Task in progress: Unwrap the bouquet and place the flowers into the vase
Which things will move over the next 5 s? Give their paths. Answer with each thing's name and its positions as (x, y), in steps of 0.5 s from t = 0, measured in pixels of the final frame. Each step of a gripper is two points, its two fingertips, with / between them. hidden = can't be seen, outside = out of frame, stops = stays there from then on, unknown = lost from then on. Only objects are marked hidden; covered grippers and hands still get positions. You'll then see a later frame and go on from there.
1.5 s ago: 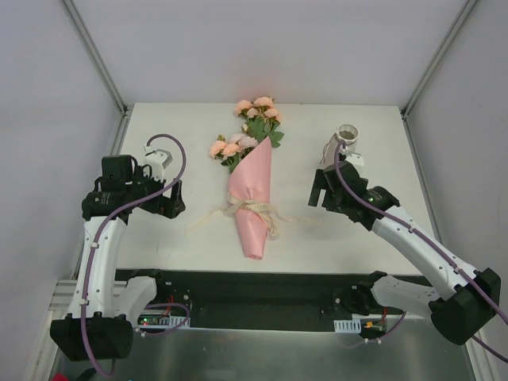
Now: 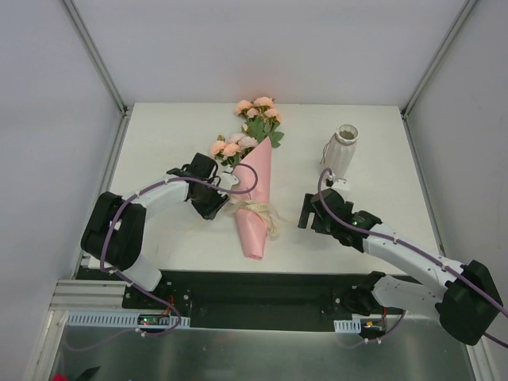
cream ribbon: (252, 210) (252, 210) (252, 210) (252, 210) (250, 207) (247, 207) (240, 217) (248, 215) stops
robot's left gripper: (208, 210)/(213, 217) (206, 205)/(207, 206) (200, 203)/(200, 203) (198, 203)/(199, 203) (192, 200)/(192, 201) (163, 189)/(164, 189) (123, 186)/(128, 187) (116, 183)/(148, 189) (140, 201)/(168, 206) stops
robot's right gripper: (302, 219)/(329, 224) (290, 232)/(315, 222) (281, 228)/(302, 215) (275, 217)/(285, 211) (283, 218)/(283, 218) (320, 198)/(321, 198) (367, 201)/(375, 205) (320, 207)/(351, 201) (247, 253)/(260, 227) (246, 261)/(254, 234) (250, 253)/(258, 228)

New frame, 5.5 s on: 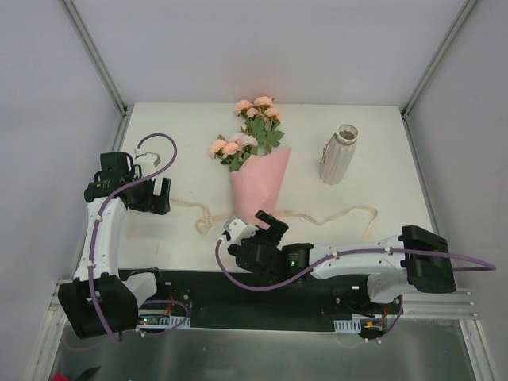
pink wrapping paper: (257, 195) (257, 195) (258, 197) (248, 194) (246, 200) (247, 207) (248, 212) stops
robot's left gripper: (141, 202)/(169, 208) (141, 202)/(169, 208) (140, 201)/(168, 207) (139, 199)/(167, 206) (137, 184)/(166, 192) (151, 173)/(179, 184) (181, 182)/(204, 195) (206, 186)/(226, 199) (222, 189)/(229, 193) (226, 187)/(235, 194) (231, 190)/(233, 192)
robot's right gripper: (251, 237)/(269, 215) (250, 244)/(269, 222) (247, 235)/(265, 217) (248, 220)/(275, 207) (255, 239)/(287, 232) (298, 205)/(331, 208) (288, 209)/(324, 206) (288, 180)/(321, 170) (308, 167)/(343, 158) (305, 166)/(339, 156) (306, 165)/(339, 156)

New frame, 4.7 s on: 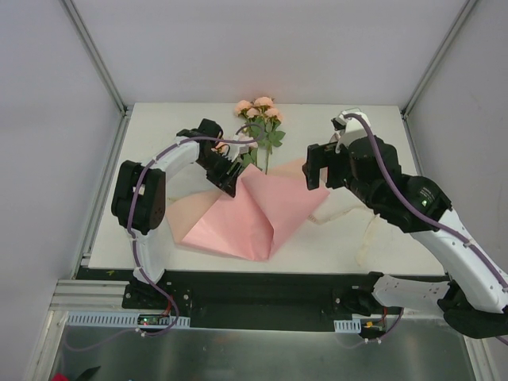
pink wrapping paper: (248, 212) (249, 211) (256, 216) (268, 223) (272, 225) (270, 224) (268, 223) stops
robot's left gripper: (227, 189)/(235, 195) (231, 191)/(231, 192) (236, 201)/(236, 202) (230, 247)/(230, 248) (233, 247)/(214, 278) (231, 210)/(217, 246) (232, 214)/(227, 240) (242, 188)/(244, 213) (245, 186)/(247, 195) (235, 175)/(241, 190) (232, 189)/(237, 199)
robot's right gripper: (305, 166)/(338, 157) (307, 161)/(341, 152) (310, 156)/(344, 147) (306, 145)/(342, 137) (283, 195)/(312, 186) (265, 250)/(289, 235) (268, 247)/(292, 235) (274, 240)/(298, 229) (279, 235)/(303, 225) (284, 233)/(307, 223) (284, 233)/(308, 223)

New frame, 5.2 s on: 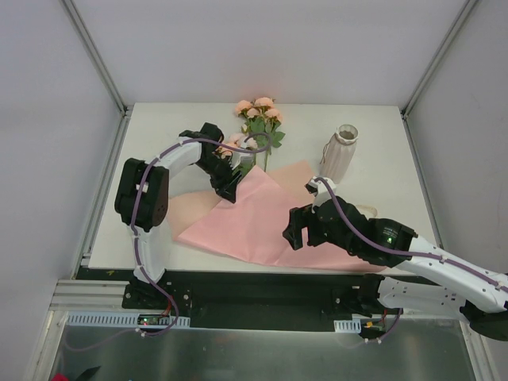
pink wrapping paper: (266, 221) (266, 221) (266, 221) (266, 221) (268, 223) (270, 230) (264, 246) (261, 255) stops
pale pink flower stem: (245, 179) (245, 179) (245, 179) (245, 179) (245, 179) (245, 179) (245, 179) (245, 179) (245, 179) (244, 180) (235, 181)
long peach flower stem with small blooms: (253, 152) (253, 152) (253, 152) (253, 152) (253, 152) (253, 152) (253, 152) (253, 152) (253, 152) (251, 152) (240, 153)
robot's left gripper: (232, 193)/(236, 201) (230, 190)/(236, 205) (231, 190)/(237, 203) (235, 197)/(235, 197) (241, 202)/(241, 203) (222, 264)/(221, 265) (211, 290)/(192, 307) (220, 257)/(196, 285) (183, 195)/(193, 225) (177, 191)/(194, 210) (171, 196)/(189, 213)
robot's right gripper: (284, 233)/(308, 223) (282, 232)/(306, 222) (281, 232)/(304, 222) (279, 231)/(302, 221) (285, 221)/(309, 211) (295, 186)/(320, 179) (273, 187)/(295, 182) (254, 179)/(272, 174) (261, 180)/(272, 177) (260, 175)/(267, 174) (265, 172)/(265, 172)

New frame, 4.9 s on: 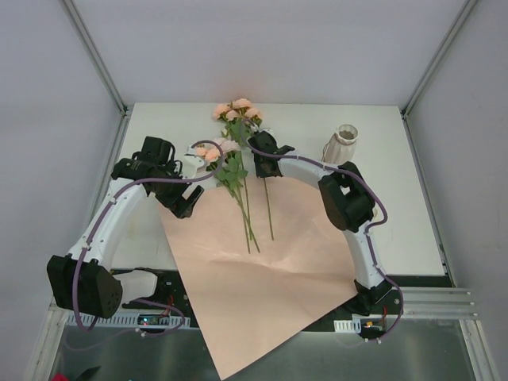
long peach flower stem with large blooms: (258, 152) (276, 123) (308, 93) (340, 63) (371, 33) (358, 52) (361, 60) stops
pale pink flower stem: (235, 181) (235, 181) (235, 181) (235, 181) (235, 181) (235, 181) (235, 181) (235, 181) (235, 181) (235, 181) (228, 164)
robot's right gripper: (264, 173)/(264, 173) (279, 153)/(280, 153) (303, 70)/(303, 70) (371, 31)/(371, 31) (368, 62)/(368, 62) (366, 78)/(385, 80) (284, 115)/(300, 109) (234, 166)/(243, 160) (232, 189)/(239, 185) (234, 192)/(240, 189) (237, 188)/(237, 188)

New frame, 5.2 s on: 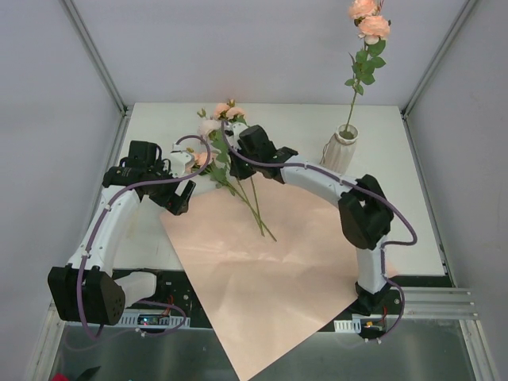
pale pink flower stem: (224, 153) (250, 80) (338, 32) (368, 45) (372, 54) (362, 66) (327, 96) (335, 103) stops
robot's right gripper: (232, 172)/(232, 172) (264, 92)/(265, 92) (336, 52)/(336, 52) (359, 62)/(359, 62) (374, 61)/(375, 61) (354, 88)/(362, 86) (339, 102)/(358, 98) (261, 139)/(276, 129) (236, 173)/(244, 167) (240, 175)/(248, 169) (243, 169)/(251, 164)

